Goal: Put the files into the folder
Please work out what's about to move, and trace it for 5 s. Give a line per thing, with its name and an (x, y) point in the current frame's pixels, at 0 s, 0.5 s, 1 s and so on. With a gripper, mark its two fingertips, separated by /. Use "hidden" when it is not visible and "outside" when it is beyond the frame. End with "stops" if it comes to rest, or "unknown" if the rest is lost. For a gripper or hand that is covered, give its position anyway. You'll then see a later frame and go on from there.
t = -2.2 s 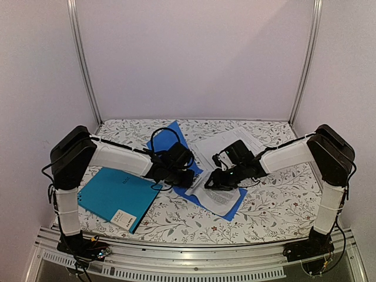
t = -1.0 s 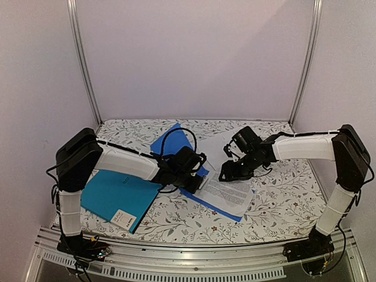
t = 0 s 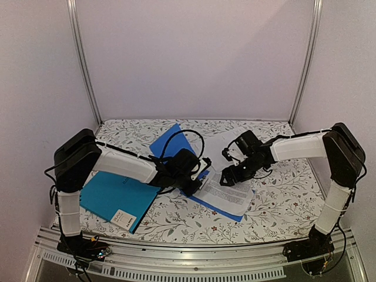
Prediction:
blue clip folder: (200, 176) (200, 180) (201, 182) (203, 184) (203, 184) (202, 184) (201, 184) stops
white sheet with dense text: (226, 194) (222, 203) (221, 209) (220, 213) (220, 214) (219, 214) (219, 214) (219, 213) (218, 213) stops
robot's left gripper: (197, 186)/(197, 186) (195, 191)/(195, 191) (197, 194)/(197, 194) (201, 192)/(201, 192) (201, 192)/(201, 192) (201, 196)/(201, 196) (200, 196)/(200, 196) (197, 196)/(197, 196) (194, 196)/(194, 196) (195, 193)/(195, 194) (167, 183)/(174, 189)
robot's right gripper: (221, 183)/(234, 179) (219, 177)/(232, 174) (212, 178)/(223, 177) (220, 185)/(229, 183) (213, 179)/(220, 176) (206, 187)/(212, 183) (207, 186)/(213, 181) (209, 182)/(215, 178) (213, 201)/(218, 197) stops

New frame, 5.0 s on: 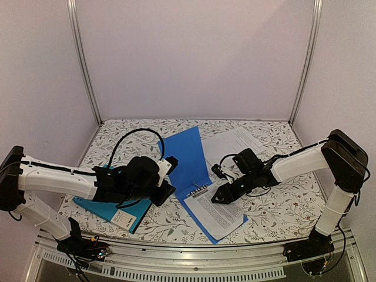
blue clip folder: (198, 183) (197, 183) (197, 183) (200, 179) stops
white sheet with dense text: (216, 211) (214, 211) (214, 211) (209, 207) (207, 205) (207, 204) (207, 204) (206, 204) (205, 205) stops
robot's left gripper: (167, 183)/(174, 189) (156, 180)/(168, 186) (169, 174)/(174, 177) (184, 167)/(185, 167) (185, 154)/(192, 159) (171, 156)/(183, 160) (189, 166)/(198, 167) (196, 166)/(202, 168) (197, 170)/(201, 170) stops
robot's right gripper: (212, 202)/(218, 198) (212, 201)/(218, 198) (212, 201)/(218, 198) (210, 200)/(216, 197) (209, 196)/(216, 195) stops

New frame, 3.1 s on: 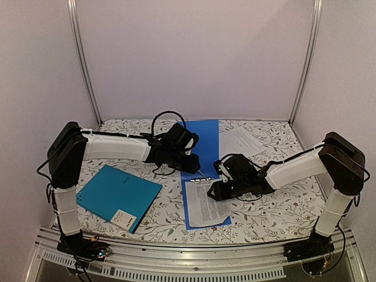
white sheet with dense text: (207, 204) (206, 205) (205, 205) (204, 206) (204, 206) (203, 207) (202, 208) (201, 208) (201, 209) stops
robot's left gripper: (192, 166)/(200, 168) (196, 168)/(202, 169) (197, 170)/(201, 170) (198, 167)/(202, 168) (198, 169)/(201, 170) (198, 169)/(200, 169) (196, 172)/(196, 172) (194, 176)/(194, 176) (198, 177)/(198, 177) stops
robot's right gripper: (209, 194)/(217, 193) (209, 194)/(217, 193) (209, 194)/(216, 193) (209, 194)/(216, 193) (209, 194)/(217, 193) (209, 194)/(216, 193) (209, 194)/(216, 193) (208, 194)/(217, 193) (209, 191)/(221, 186) (209, 186)/(218, 179) (209, 192)/(215, 185)

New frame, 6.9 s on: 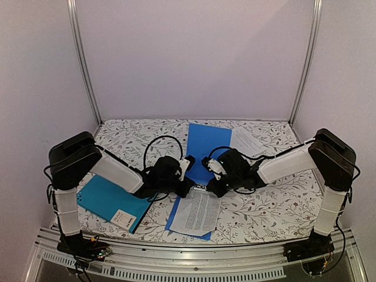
robot's left gripper: (193, 185)/(193, 185) (192, 186)/(192, 186) (192, 185)/(192, 185) (197, 185)/(197, 185) (199, 185)/(199, 185) (199, 184)/(199, 184) (198, 184)/(198, 184) (198, 184)/(198, 184) (197, 183)/(197, 183) (197, 182)/(197, 182) (197, 180)/(197, 180)

